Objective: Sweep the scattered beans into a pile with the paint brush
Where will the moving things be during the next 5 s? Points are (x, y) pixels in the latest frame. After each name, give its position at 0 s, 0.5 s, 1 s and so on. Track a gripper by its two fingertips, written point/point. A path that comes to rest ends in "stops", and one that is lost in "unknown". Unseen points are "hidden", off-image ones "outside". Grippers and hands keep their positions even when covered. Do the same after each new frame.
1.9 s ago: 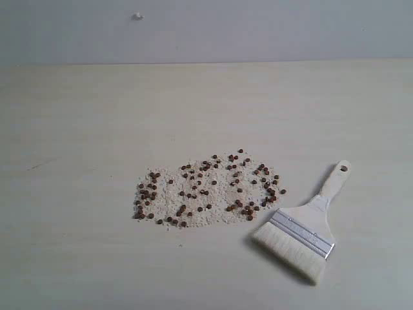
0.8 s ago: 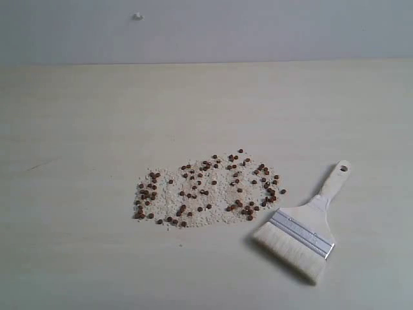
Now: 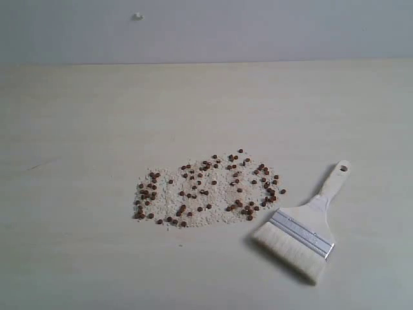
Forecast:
robot's right gripper: outside outside outside outside outside outside (404, 166)/(404, 165) (341, 198)/(341, 198) (297, 166)/(297, 166) (286, 156)/(286, 156) (322, 170)/(322, 170)

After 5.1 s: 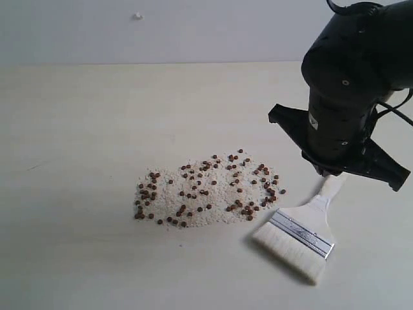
robot's right gripper: (324, 170)/(324, 170) (303, 166)/(304, 166) (285, 178)/(315, 198) (297, 175)/(329, 200) (298, 184)/(335, 210) (298, 178)/(336, 203) (296, 189)/(333, 213) (298, 185)/(335, 209) (291, 183)/(326, 208) (293, 189)/(329, 213) (294, 192)/(330, 216)

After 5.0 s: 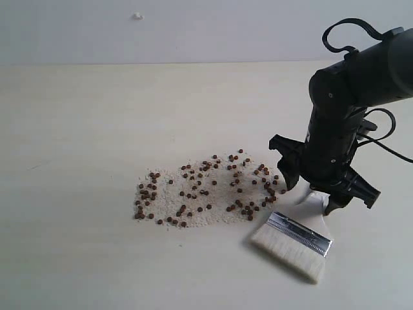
white paint brush: (301, 227) (301, 227) (300, 227) (297, 227) (296, 224) (295, 218) (296, 211) (298, 203) (310, 201) (326, 194) (344, 184)
robot's right gripper: (294, 192)/(330, 216) (294, 193)/(331, 216) (298, 197)/(326, 214) (306, 203)/(326, 215) (308, 200)/(327, 211) (309, 185)/(328, 198) (300, 174)/(321, 185) (302, 166)/(323, 177) (305, 169)/(328, 176) (312, 165)/(334, 160) (319, 162)/(341, 154)

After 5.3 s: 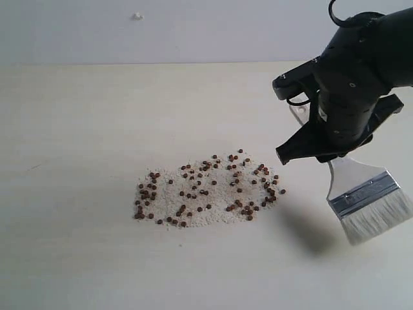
white paint brush: (355, 178) (331, 159) (316, 151) (310, 145) (307, 150) (306, 165) (304, 167) (300, 159) (296, 150) (299, 126) (288, 101)
robot's left gripper: outside outside outside outside outside outside outside (87, 126)/(87, 127) (87, 123)/(90, 129) (120, 140)/(132, 163) (152, 136)/(172, 189)
robot's right gripper: (320, 157)/(341, 148) (306, 137)/(327, 128) (291, 126)/(312, 118) (278, 141)/(298, 132) (300, 110)/(322, 100) (290, 151)/(310, 138) (288, 153)/(307, 140) (282, 144)/(301, 131) (281, 145)/(300, 130) (289, 109)/(308, 104) (272, 77)/(289, 82)

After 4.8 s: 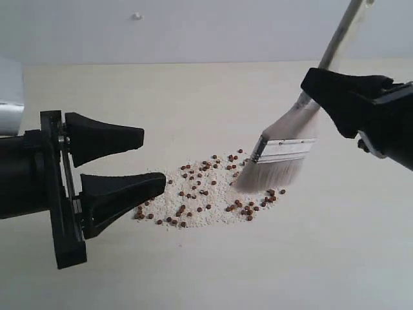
white paint brush: (301, 107) (269, 92) (236, 77) (213, 79) (193, 85) (186, 87) (185, 88) (190, 92) (190, 92) (186, 94) (183, 117)
robot's left gripper: (149, 139)/(169, 187) (152, 131)/(177, 176) (158, 116)/(186, 154) (165, 122)/(192, 162) (167, 111)/(195, 150) (178, 110)/(205, 144) (187, 123)/(193, 130) (190, 130)/(196, 138) (188, 124)/(194, 131) (186, 137)/(191, 143) (181, 152)/(182, 159)
robot's right gripper: (304, 77)/(320, 82) (248, 74)/(264, 79) (229, 49)/(249, 51) (194, 66)/(215, 66) (183, 65)/(204, 66) (176, 66)/(197, 67) (176, 67)/(197, 67) (173, 68)/(202, 66) (214, 57)/(261, 55) (224, 131)/(265, 111) (234, 121)/(276, 100)

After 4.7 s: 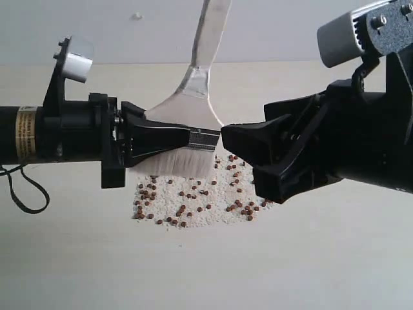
white paint brush: (186, 97) (181, 131) (183, 127) (186, 125) (189, 133) (189, 140) (190, 137) (189, 132) (188, 127) (188, 127) (188, 132)
robot's left gripper: (190, 131)/(193, 138) (178, 163)/(178, 170) (178, 159)/(177, 166) (181, 156)/(180, 163) (180, 167)/(179, 176) (182, 167)/(181, 175) (182, 167)/(181, 175) (185, 157)/(185, 164) (184, 160)/(184, 167) (184, 159)/(184, 166) (183, 165)/(182, 173)
robot's right gripper: (223, 136)/(264, 115) (258, 124)/(288, 107) (326, 128)/(326, 128) (330, 148)/(330, 148) (317, 177)/(317, 177) (277, 161)/(277, 161) (296, 158)/(297, 158) (311, 129)/(311, 129) (296, 130)/(297, 130) (296, 117)/(296, 117) (295, 135)/(295, 135)

